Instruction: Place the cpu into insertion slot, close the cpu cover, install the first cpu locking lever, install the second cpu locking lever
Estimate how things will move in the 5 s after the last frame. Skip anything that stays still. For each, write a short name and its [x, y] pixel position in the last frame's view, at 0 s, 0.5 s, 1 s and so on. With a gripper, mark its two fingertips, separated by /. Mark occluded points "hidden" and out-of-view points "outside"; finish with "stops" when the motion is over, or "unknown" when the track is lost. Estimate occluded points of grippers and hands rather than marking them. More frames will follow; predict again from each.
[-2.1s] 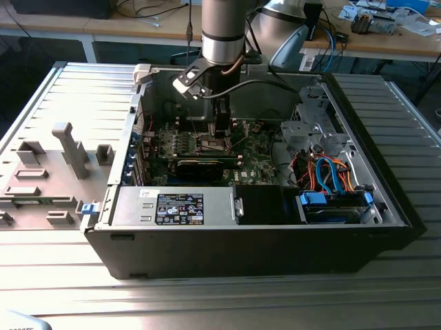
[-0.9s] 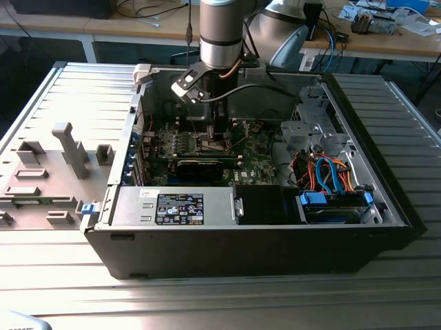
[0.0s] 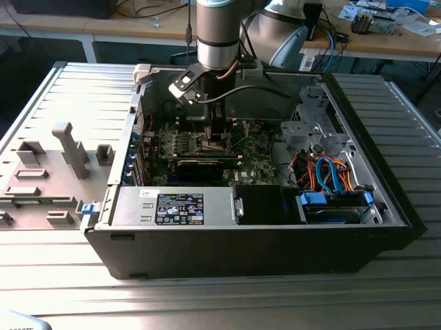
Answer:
gripper: [216, 140]/[215, 128] [215, 140]/[214, 128] [215, 142]/[213, 130] [213, 145]/[212, 133] [213, 147]/[211, 135] [212, 148]/[212, 136] [212, 149]/[212, 137] [212, 149]/[212, 137] [212, 150]/[211, 134] [212, 146]/[212, 130] [212, 142]/[212, 136]

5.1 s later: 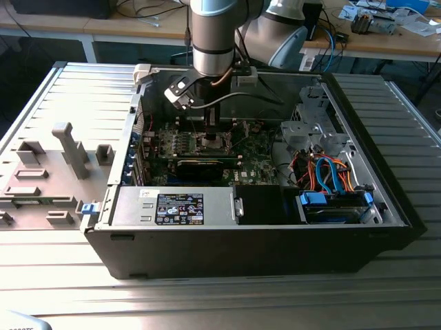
gripper: [212, 141]/[212, 137] [211, 138]/[211, 137] [211, 135]/[211, 135] [212, 131]/[212, 130] [212, 129]/[212, 129] [212, 126]/[212, 126] [212, 122]/[212, 122] [212, 118]/[212, 118] stops

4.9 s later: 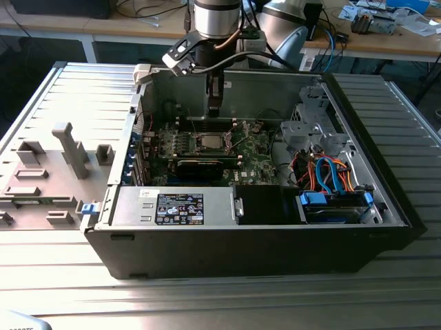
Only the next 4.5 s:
gripper: [213, 116]/[213, 116] [218, 117]/[218, 117] [224, 117]/[224, 117] [229, 117]/[229, 117] [234, 117]/[234, 117] [240, 118]/[240, 118] [244, 119]/[244, 119] [250, 120]/[250, 120] [255, 123]/[255, 122] [258, 126]/[258, 126]

